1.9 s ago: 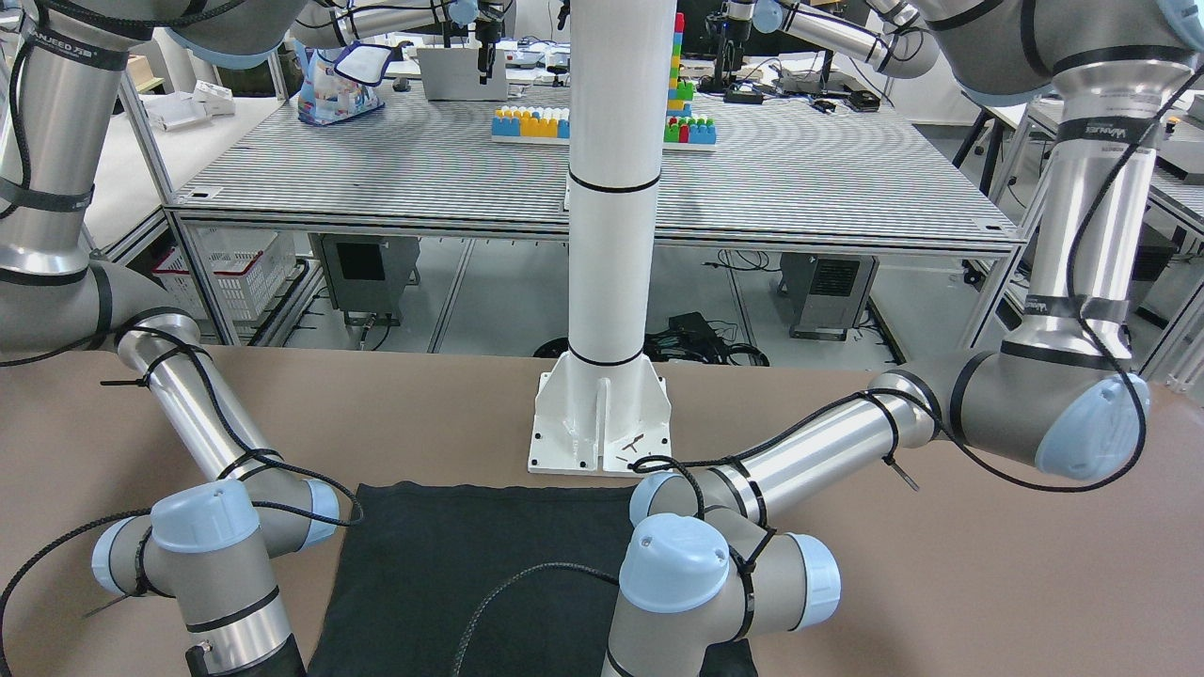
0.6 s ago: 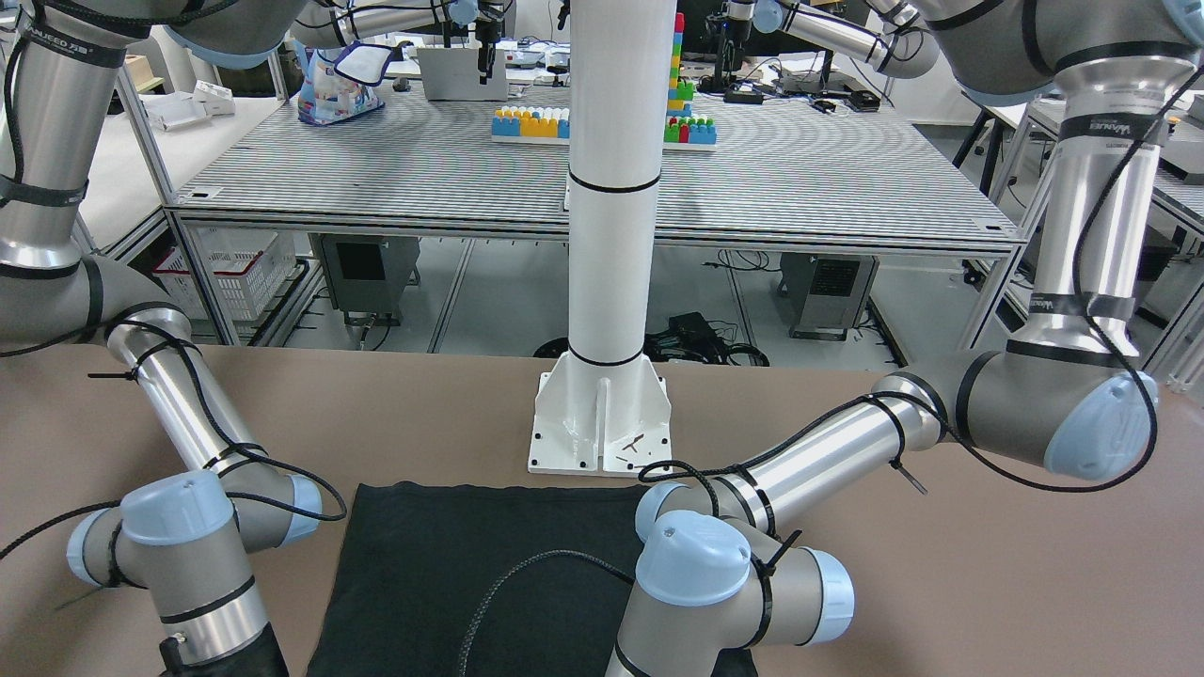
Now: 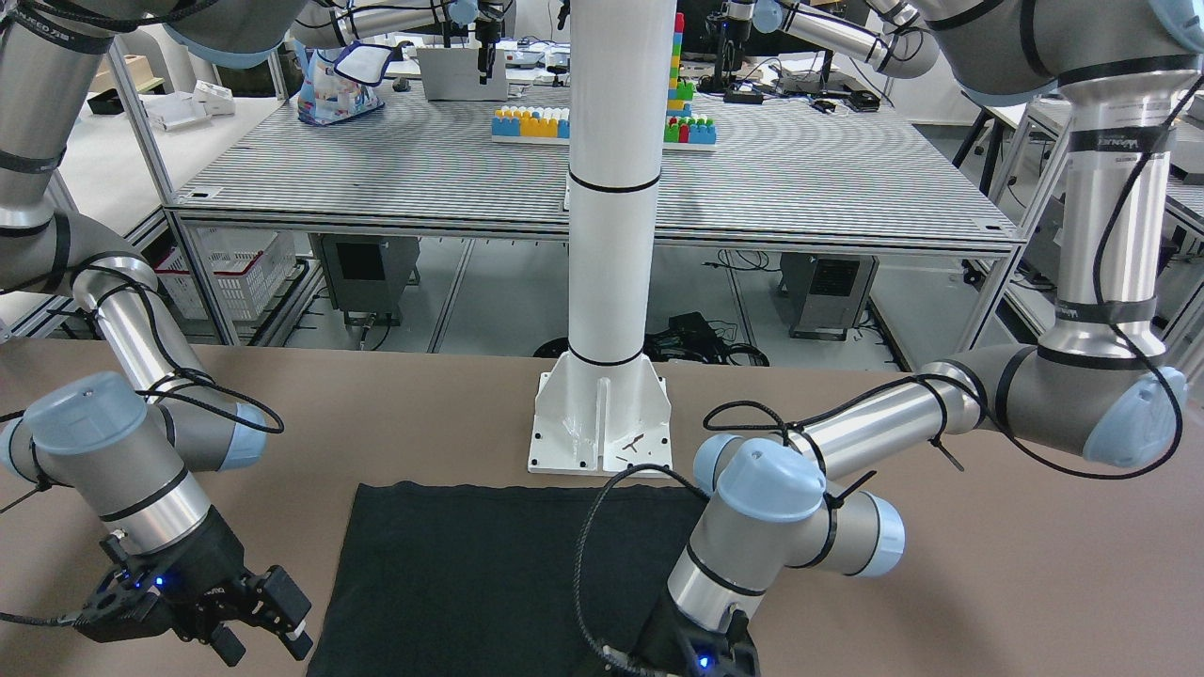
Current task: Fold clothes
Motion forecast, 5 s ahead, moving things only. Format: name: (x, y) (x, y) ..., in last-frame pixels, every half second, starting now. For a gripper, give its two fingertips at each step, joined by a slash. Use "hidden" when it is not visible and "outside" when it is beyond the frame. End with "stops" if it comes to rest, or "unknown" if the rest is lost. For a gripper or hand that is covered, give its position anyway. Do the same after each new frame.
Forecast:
left gripper: (307, 653)/(237, 660) (323, 575)/(265, 585) (353, 530)/(303, 546) (375, 499)/(330, 519) (386, 490)/(343, 510) (384, 489)/(363, 501) (380, 490)/(374, 495) (380, 487)/(374, 493) (363, 487)/(358, 493) (343, 487)/(339, 493) (346, 488)/(342, 493)
right gripper: outside (638, 647)/(723, 670) (652, 619)/(730, 638) (662, 604)/(734, 620) (668, 608)/(735, 625) (669, 608)/(736, 625) (670, 604)/(737, 620) (673, 597)/(739, 612) (672, 545)/(731, 561) (670, 485)/(721, 502) (670, 484)/(719, 499)

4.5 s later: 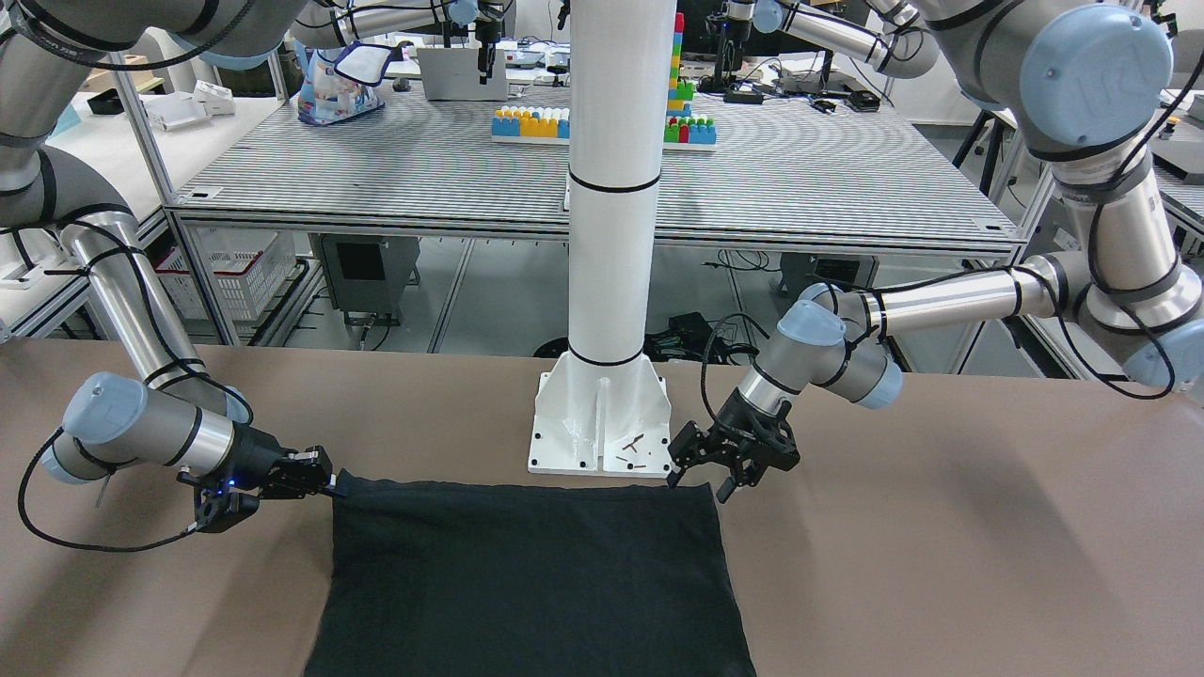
black T-shirt: (530, 585) (530, 585) (530, 585) (530, 585) (530, 584) (530, 583) (532, 568) (537, 539) (542, 535) (546, 554) (549, 602)
left gripper: (342, 487)/(339, 493) (346, 488)/(342, 493) (350, 488)/(346, 494) (353, 489)/(350, 495) (354, 484)/(351, 490) (355, 478)/(351, 484) (352, 453)/(350, 458) (351, 410)/(350, 416) (344, 419)/(343, 425) (329, 466)/(327, 473) (310, 546)/(305, 554)
right gripper: (670, 483)/(720, 500) (670, 484)/(719, 499) (671, 485)/(717, 498) (672, 485)/(715, 497) (676, 478)/(705, 486) (681, 470)/(694, 475) (681, 431)/(686, 434) (679, 366)/(684, 371) (712, 377)/(717, 382) (757, 434)/(762, 438) (767, 497)/(773, 501)

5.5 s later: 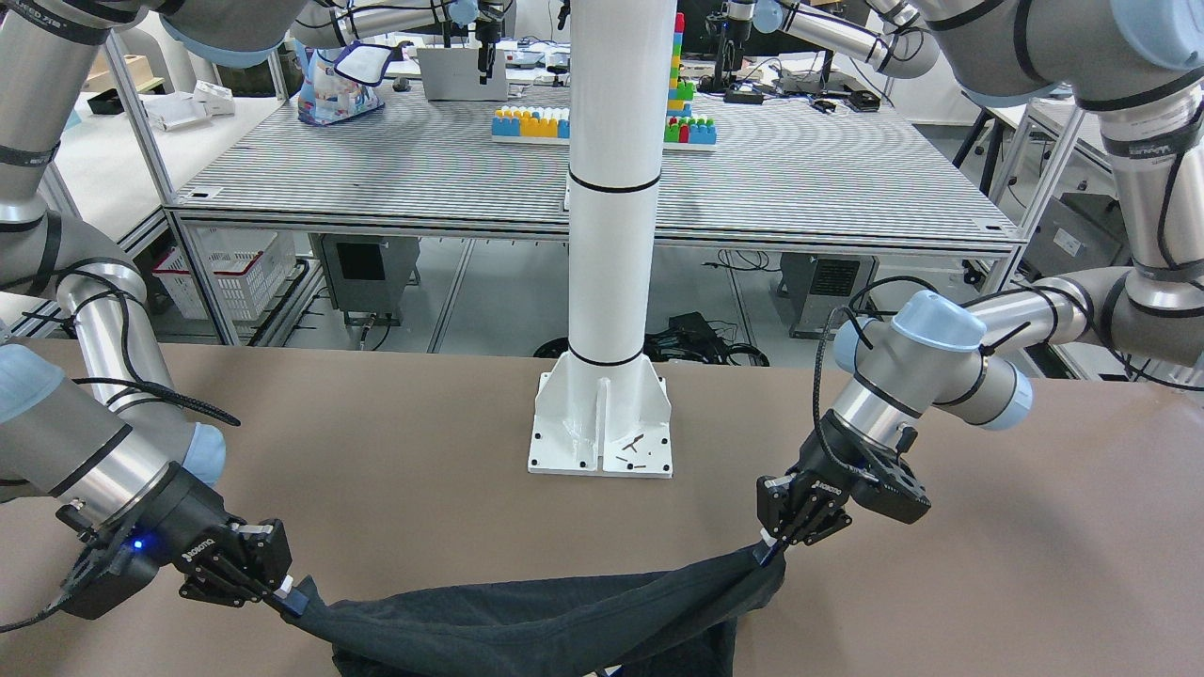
left gripper: (303, 602)/(295, 609) outside outside outside outside outside outside outside outside outside (369, 656)/(320, 671)
right gripper: (762, 557)/(769, 560) (770, 617)/(777, 621) (777, 671)/(785, 675) outside outside outside outside outside outside outside outside

